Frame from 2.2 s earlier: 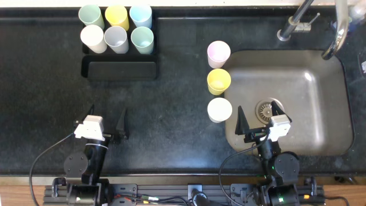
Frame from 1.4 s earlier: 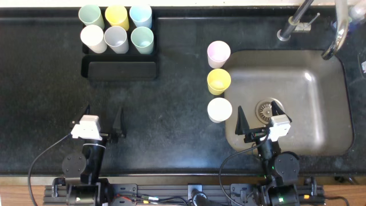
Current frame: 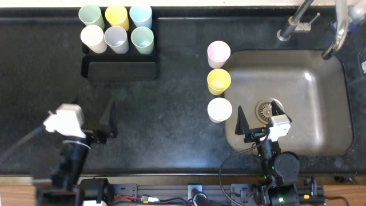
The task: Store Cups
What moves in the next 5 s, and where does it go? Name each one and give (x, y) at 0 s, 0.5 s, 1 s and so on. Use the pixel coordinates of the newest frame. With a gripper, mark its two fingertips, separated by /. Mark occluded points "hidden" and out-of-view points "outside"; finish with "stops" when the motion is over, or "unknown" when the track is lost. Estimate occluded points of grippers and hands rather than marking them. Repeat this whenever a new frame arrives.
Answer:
pink cup: (218, 54) (218, 54) (218, 54) (218, 54) (217, 54) (216, 53) (177, 12) (71, 36) (83, 60) (89, 60) (90, 61)
robot's left gripper: (78, 97)/(112, 101) (89, 43)/(124, 41) (163, 37)/(197, 35) (187, 48)/(215, 47) (197, 56)/(216, 54) (208, 54)/(208, 54) (149, 8)/(150, 8) (61, 42)/(62, 42) (71, 63)/(72, 63) (79, 64)/(79, 64) (81, 65)/(81, 65)

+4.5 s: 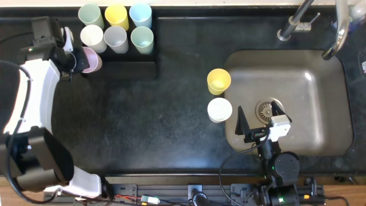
yellow cup: (218, 82) (218, 82) (218, 82) (218, 82) (218, 82) (218, 82) (218, 82) (219, 81) (219, 80) (190, 56) (121, 18)
robot's left gripper: (79, 64)/(79, 64) (81, 65)/(81, 65) (82, 66)/(83, 66) (81, 67)/(82, 66) (76, 69)/(86, 66) (64, 55)/(87, 48) (150, 60)/(178, 55) (192, 78)/(215, 76) (204, 81)/(214, 80) (205, 78)/(206, 78) (98, 28)/(99, 28)

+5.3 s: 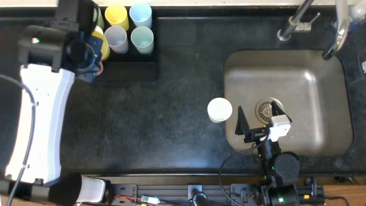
yellow cup: (94, 46) (106, 57) (112, 60) (113, 62) (113, 63) stops
robot's left gripper: (91, 62)/(91, 62) (106, 72)/(106, 71) (112, 69)/(112, 69) (109, 72)/(109, 72) (111, 73)/(111, 73) (112, 77)/(112, 71) (102, 75)/(103, 47) outside (60, 89)/(96, 87) (88, 105)/(117, 105) (90, 106)/(120, 106)

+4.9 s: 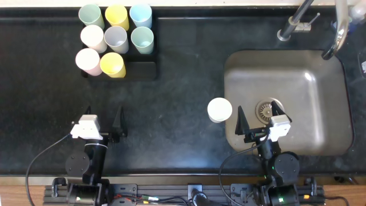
white cup: (220, 110) (220, 110) (220, 110) (220, 110) (220, 110) (220, 110) (220, 110) (220, 110) (219, 105) (216, 83) (160, 53)
robot's right gripper: (242, 107)/(274, 103) (242, 107)/(274, 103) (242, 107)/(274, 103) (242, 107)/(274, 103) (253, 94)/(289, 91) (236, 106)/(266, 103) (229, 111)/(257, 107) (228, 107)/(241, 105) (230, 107)/(230, 107) (230, 87)/(230, 87) (175, 53)/(175, 53)

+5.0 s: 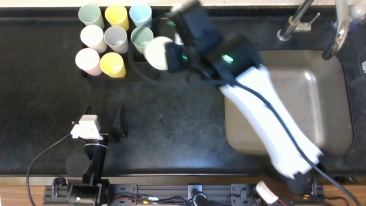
white cup: (160, 53) (145, 62) (142, 62) stops
robot's right gripper: (175, 53)/(175, 53) (160, 62)/(160, 62) (157, 63)/(158, 63) (157, 62)/(157, 62) (156, 61)/(157, 61) (151, 62)/(161, 59) (189, 15)/(214, 6) (253, 60)/(292, 55) (250, 94)/(286, 90) (248, 101)/(282, 98) (244, 107)/(276, 102)

